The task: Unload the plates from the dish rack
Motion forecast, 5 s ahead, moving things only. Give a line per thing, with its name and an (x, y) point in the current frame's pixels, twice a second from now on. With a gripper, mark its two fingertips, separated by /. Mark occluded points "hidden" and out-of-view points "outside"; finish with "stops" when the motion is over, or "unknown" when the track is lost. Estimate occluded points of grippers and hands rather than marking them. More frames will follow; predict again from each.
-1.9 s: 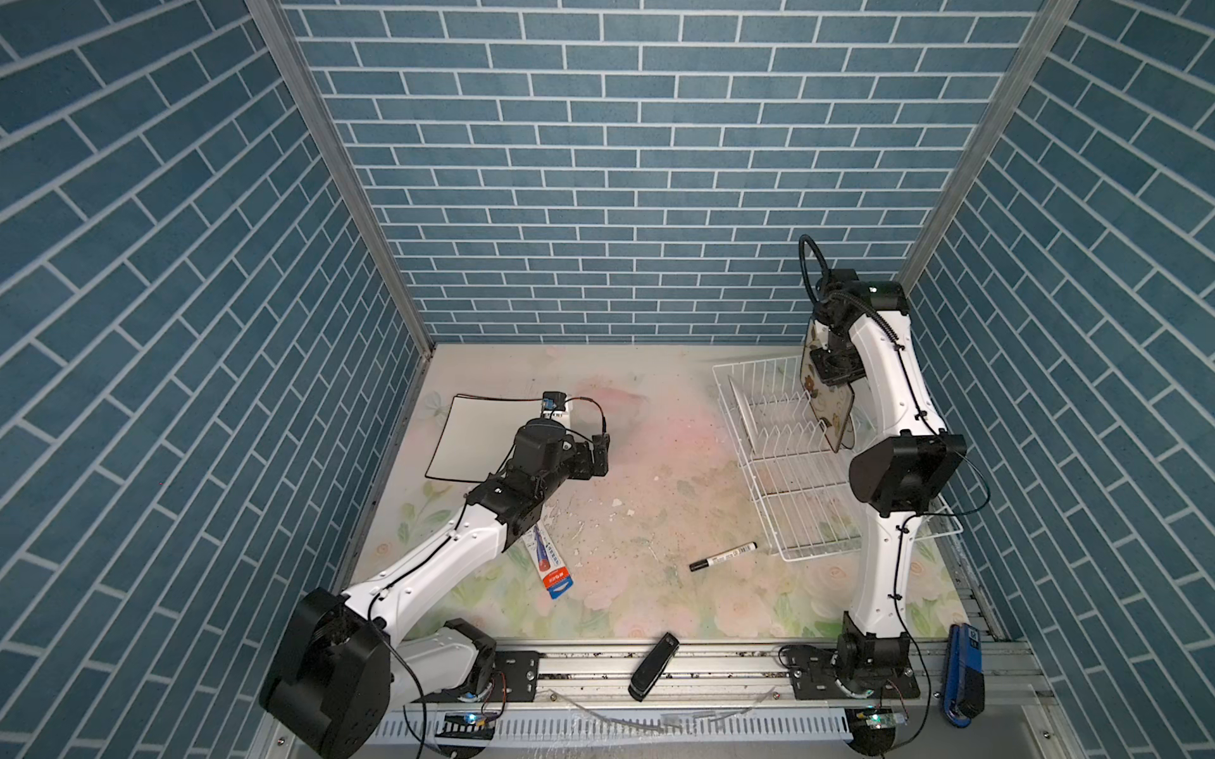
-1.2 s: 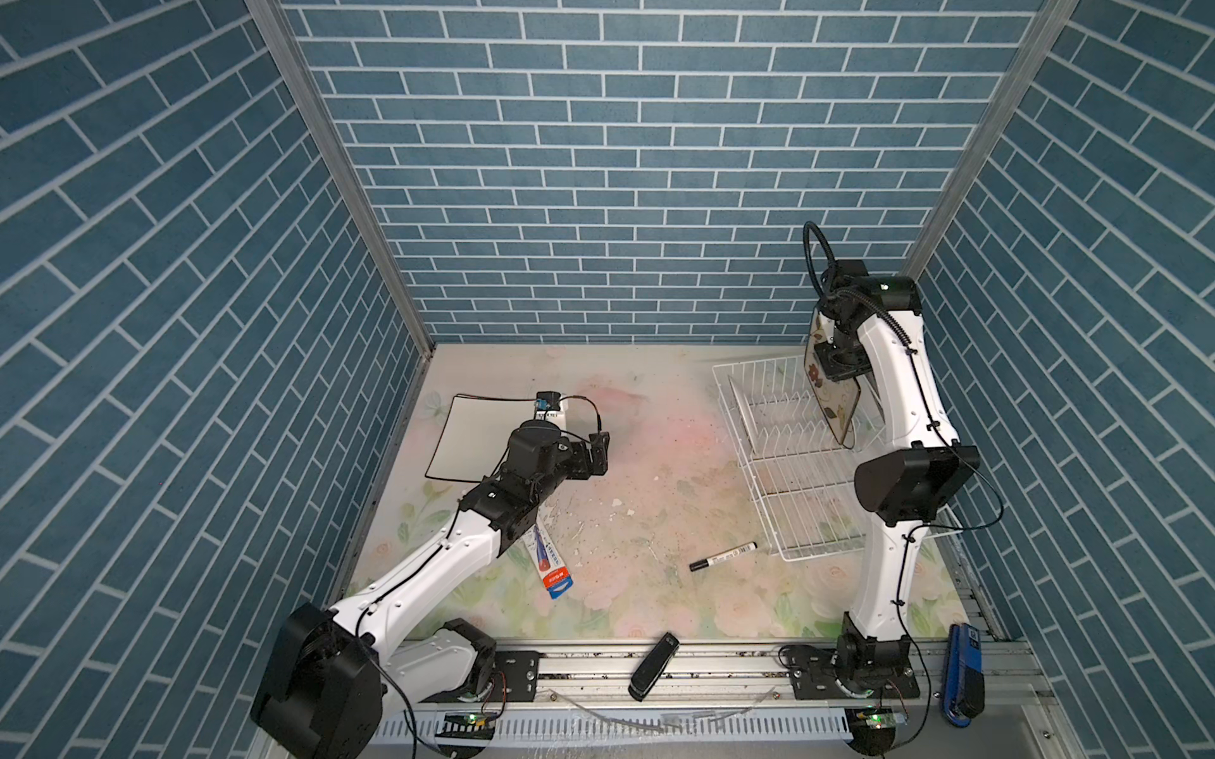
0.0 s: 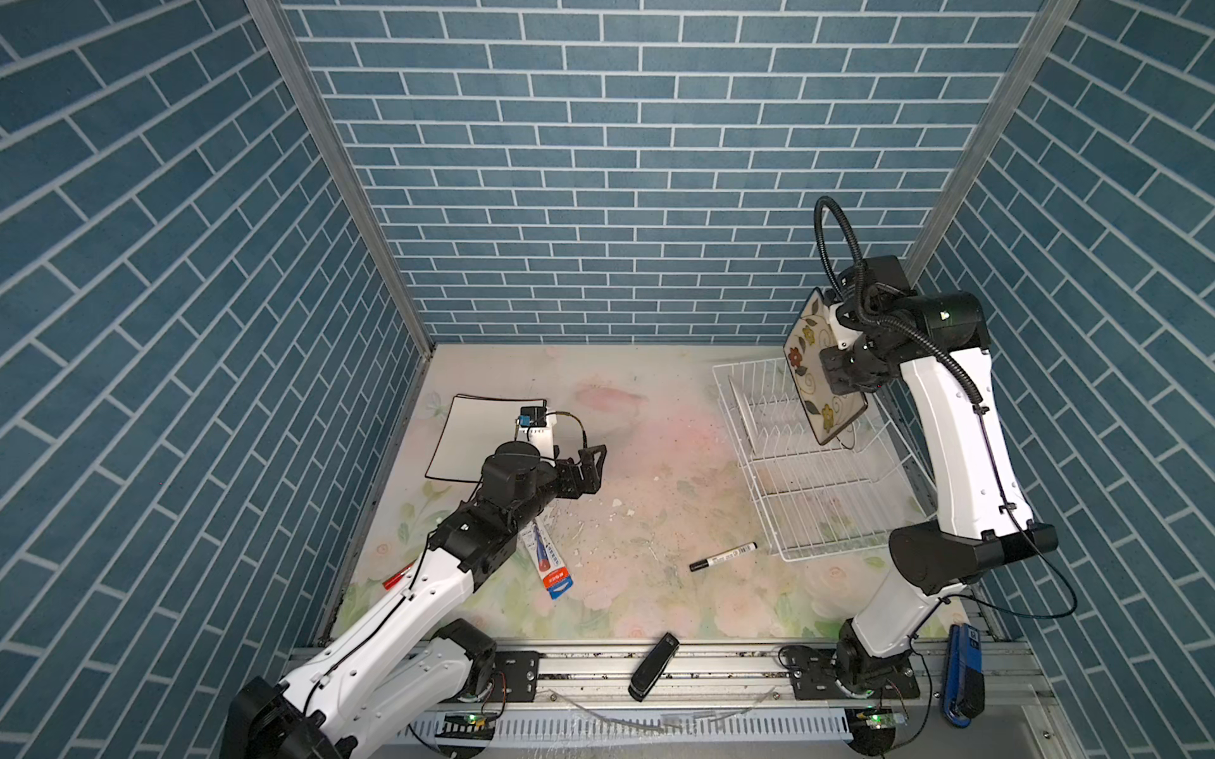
square floral plate: (826, 368) (805, 370) (757, 386) (712, 404) (694, 412) (699, 409) (696, 413) (689, 419) (680, 425) stops
robot's left gripper: (561, 448)/(605, 449) (559, 454)/(603, 454) (562, 455)/(606, 456) (581, 455)/(621, 459) (600, 447)/(627, 444) (611, 440)/(630, 429) (616, 433)/(632, 423) (626, 431)/(635, 419) (632, 426)/(637, 418) (637, 423)/(640, 416) (638, 419)/(639, 416)
robot's right gripper: (841, 377)/(850, 375) (826, 386)/(834, 384) (779, 398)/(786, 397) (737, 418)/(742, 418) (716, 426)/(720, 427) (730, 418)/(733, 420) (724, 436)/(726, 438) (716, 435)/(717, 437) (706, 440)/(707, 442) stops

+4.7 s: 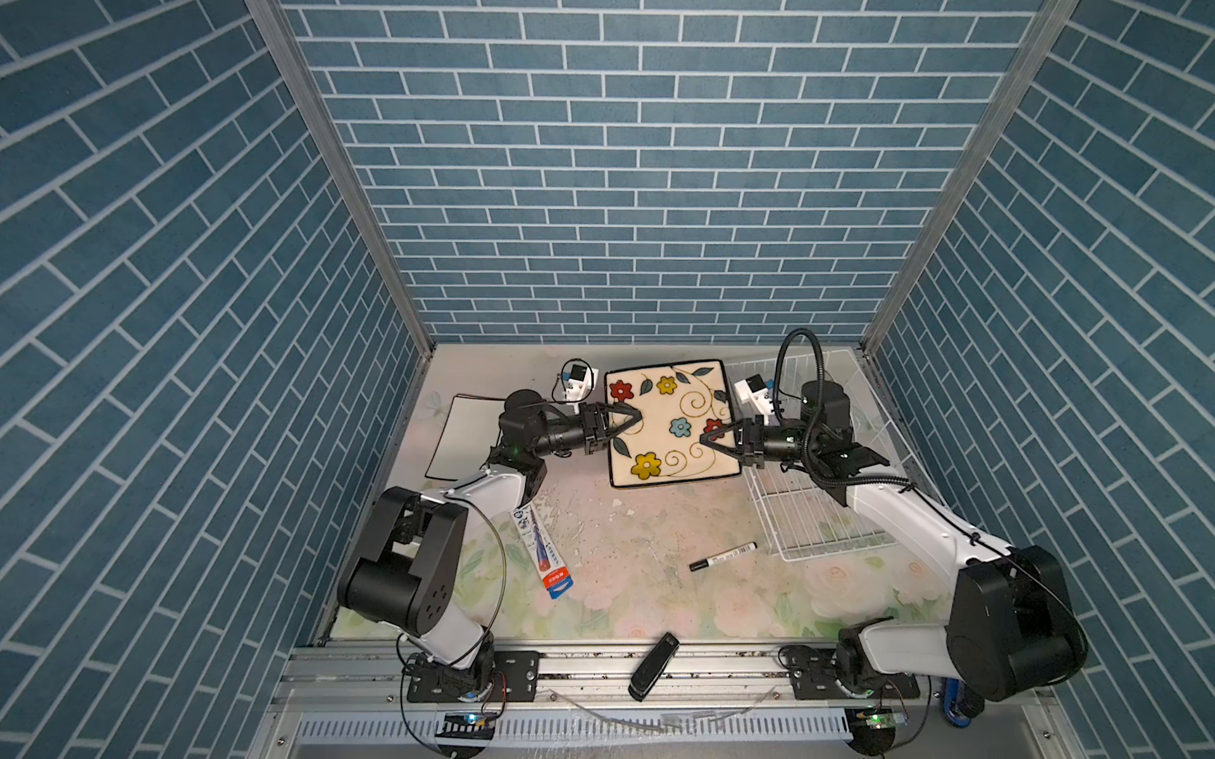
square floral plate: (672, 423) (672, 423) (672, 423) (671, 422) (666, 421) (652, 418) (623, 415) (583, 417) (544, 424) (501, 434) (477, 446)
robot's left gripper: (638, 421)/(640, 416) (638, 418)/(639, 416) (638, 419)/(639, 416) (637, 419)/(638, 416) (633, 417)/(634, 414) (622, 417)/(623, 414) (592, 415)/(593, 411) (555, 422)/(556, 418) (517, 428)/(518, 423) (479, 453)/(479, 448) (465, 471)/(464, 465)
robot's right gripper: (700, 439)/(701, 441) (700, 437)/(701, 439) (699, 433)/(701, 440) (698, 430)/(701, 438) (700, 422)/(704, 429) (701, 417)/(706, 425) (713, 411)/(718, 418) (724, 409)/(729, 417) (726, 410)/(731, 418) stops

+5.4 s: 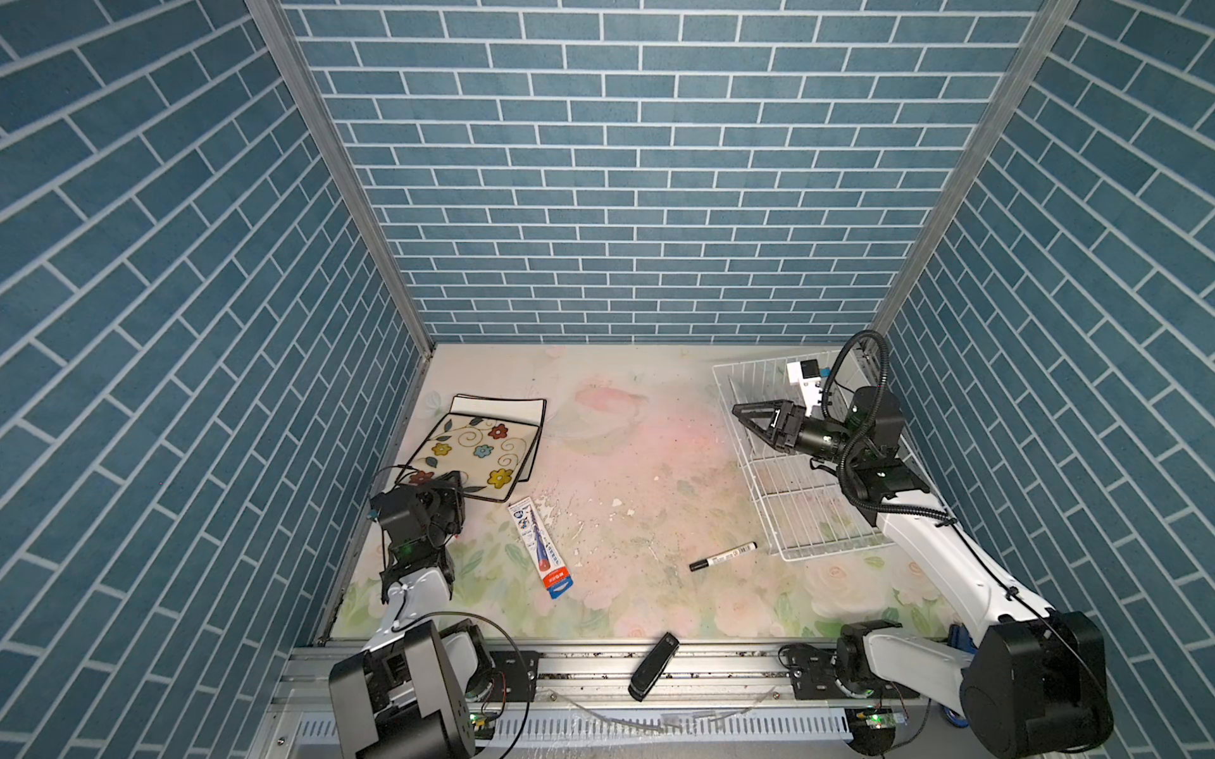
robot's left gripper: (457, 477)/(456, 472) (453, 481)/(453, 475) (455, 482)/(454, 476) (456, 479)/(455, 473) (457, 475)/(456, 469) (460, 474)/(459, 468) (462, 472)/(461, 467) (462, 470)/(461, 464) (461, 466)/(459, 449) (462, 471)/(459, 442) (471, 475)/(469, 434)

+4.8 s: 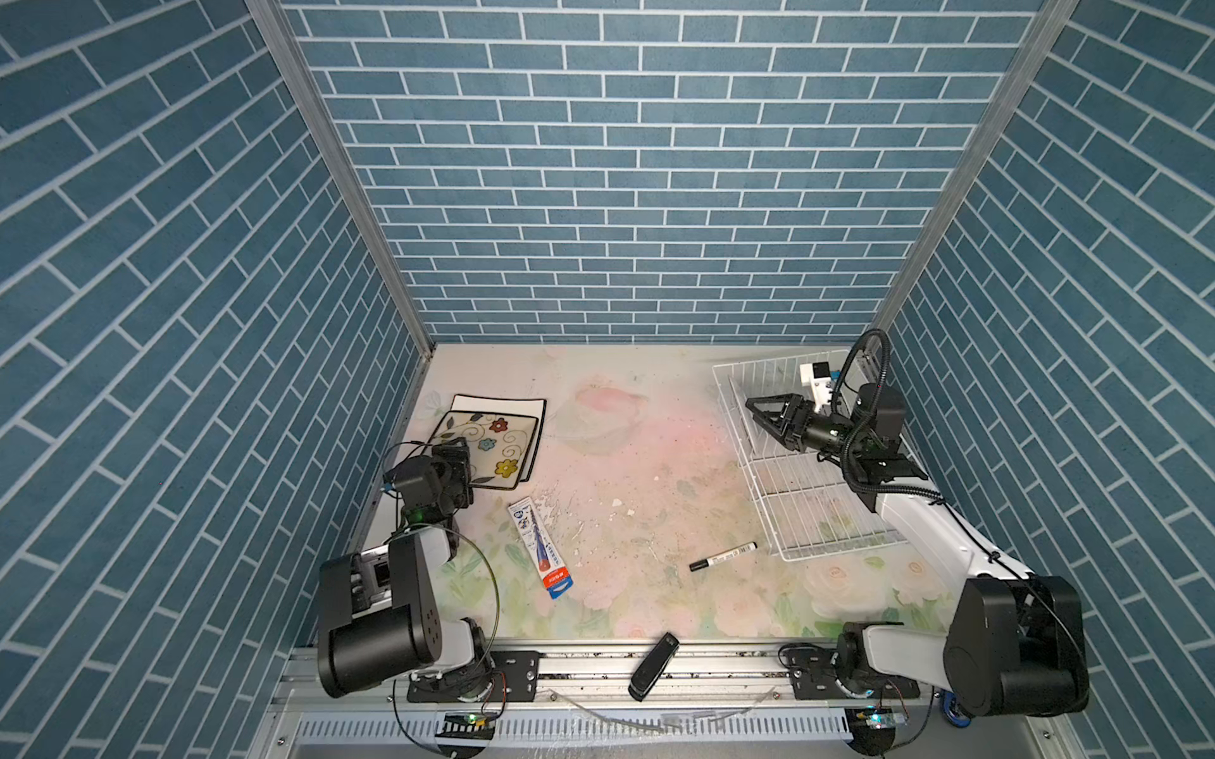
robot's left gripper: (466, 472)/(463, 439) (471, 473)/(471, 432) (471, 470)/(475, 429) (477, 473)/(484, 429) (473, 476)/(481, 432) (474, 477)/(484, 433) (474, 480)/(487, 436) (473, 481)/(487, 436) (470, 483)/(484, 437) (478, 464)/(505, 425) (510, 448)/(547, 426)
robot's right gripper: (749, 402)/(755, 415) (750, 404)/(756, 418) (750, 409)/(757, 423) (751, 410)/(758, 424) (751, 411)/(759, 424) (751, 412)/(759, 426) (752, 413)/(760, 427) (753, 412)/(762, 426) (757, 417)/(767, 430) (771, 422)/(789, 436) (762, 414)/(793, 423)

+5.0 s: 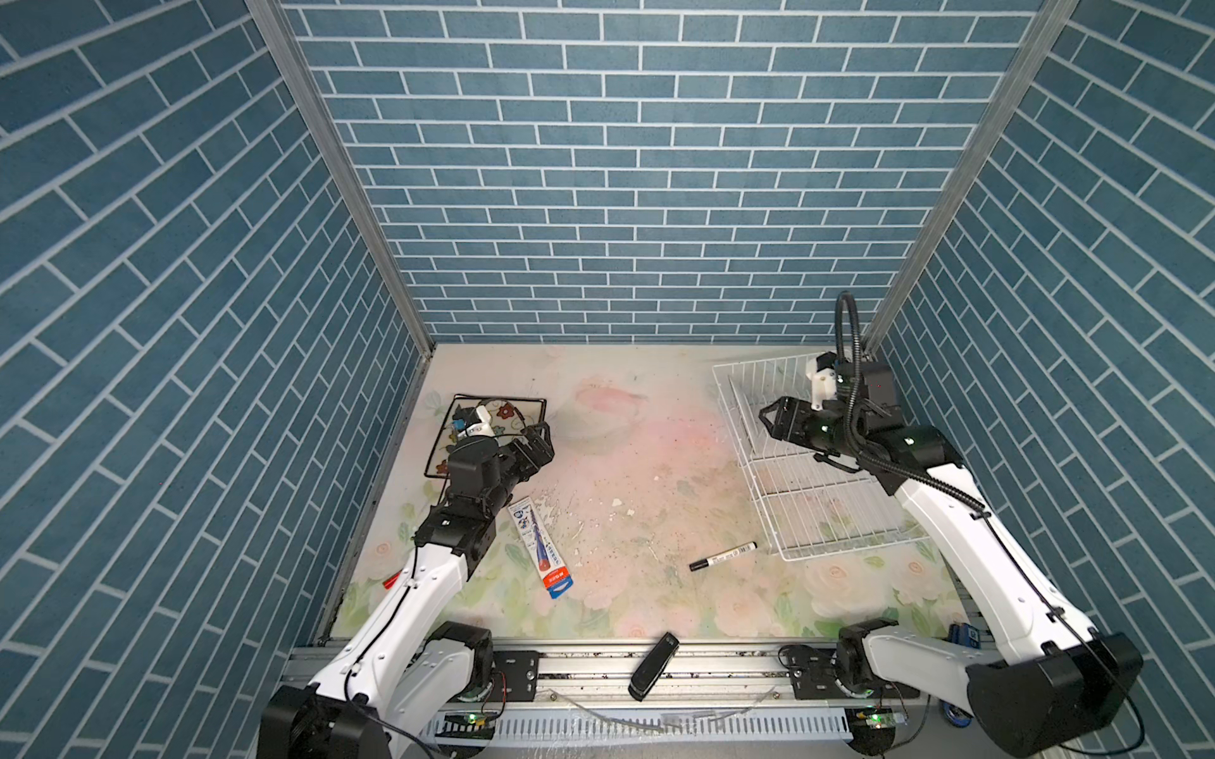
robot's left gripper: (510, 448)/(547, 426) (547, 456)/(583, 440) (556, 458)/(593, 444) (561, 461)/(597, 447) stops
robot's right gripper: (763, 414)/(793, 423) (733, 399)/(769, 394) (733, 396)/(762, 383) (733, 401)/(756, 389) (735, 406)/(749, 397) (742, 404)/(752, 397) stops

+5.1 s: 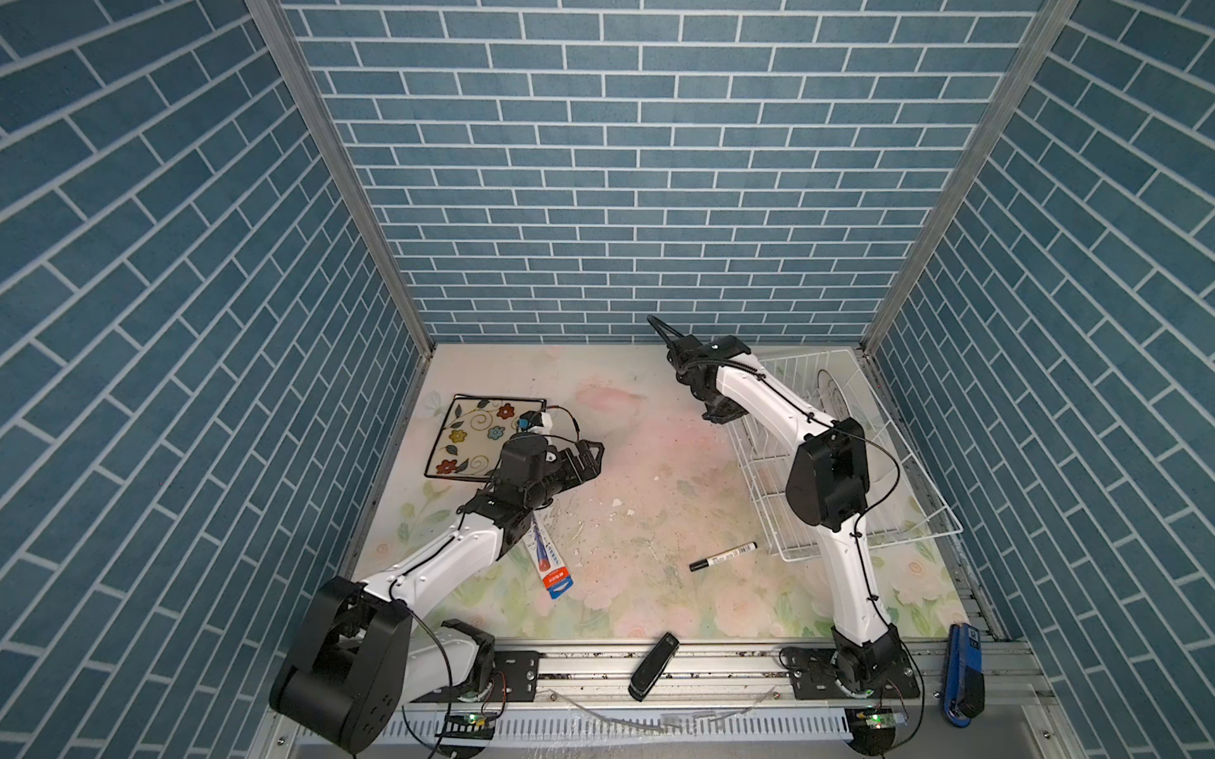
round white plate: (746, 417) (746, 417) (748, 410) (754, 402) (739, 398) (725, 395) (710, 391) (676, 408) (642, 426) (625, 430) (623, 427)
robot's right gripper: (747, 407)/(750, 405) (748, 406)/(751, 404) (751, 399)/(754, 397) (755, 391)/(758, 389) (764, 374)/(768, 372) (779, 380)/(784, 379) (731, 397)/(734, 397) (678, 418)/(681, 418) (651, 436)/(654, 437) (643, 432)/(645, 433) (640, 427)/(643, 429)

